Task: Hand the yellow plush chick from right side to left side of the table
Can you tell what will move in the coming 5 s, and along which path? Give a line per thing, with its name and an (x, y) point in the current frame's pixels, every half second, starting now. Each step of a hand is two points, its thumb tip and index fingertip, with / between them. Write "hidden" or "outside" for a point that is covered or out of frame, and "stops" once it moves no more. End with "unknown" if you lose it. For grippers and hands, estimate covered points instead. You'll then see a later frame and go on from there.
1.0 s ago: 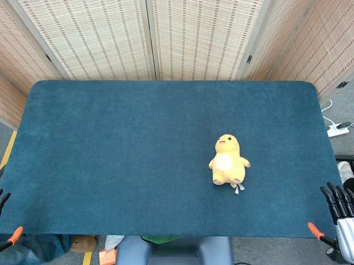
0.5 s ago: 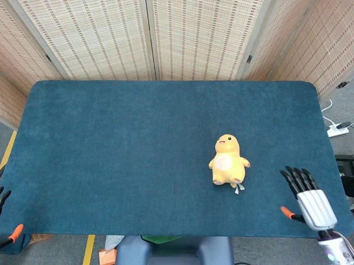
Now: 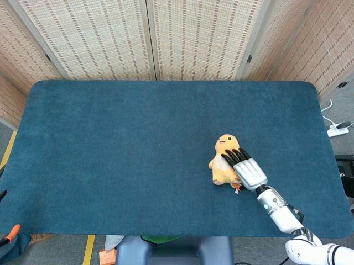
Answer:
yellow plush chick: (228, 161) (212, 166) (173, 183) (157, 189) (158, 189) (158, 189) (158, 189) (152, 190) (122, 193) (91, 197) (110, 197)
left robot hand: (19, 225)/(7, 191) (20, 226)/(7, 192) (20, 227)/(7, 193) (20, 228)/(8, 193) (39, 227)/(30, 193) (111, 227)/(127, 200) (155, 214)/(175, 191) (154, 210)/(170, 191) (122, 214)/(136, 197) (90, 215)/(103, 199) (100, 220)/(112, 191)
right robot hand: (232, 184)/(221, 155) (216, 183)/(205, 165) (177, 198)/(164, 183) (161, 207)/(140, 187) (214, 204)/(196, 174) (296, 227)/(301, 189) (308, 234)/(312, 194) (306, 233)/(309, 193) (298, 235)/(299, 195) (280, 241)/(277, 202) (279, 242)/(275, 203)

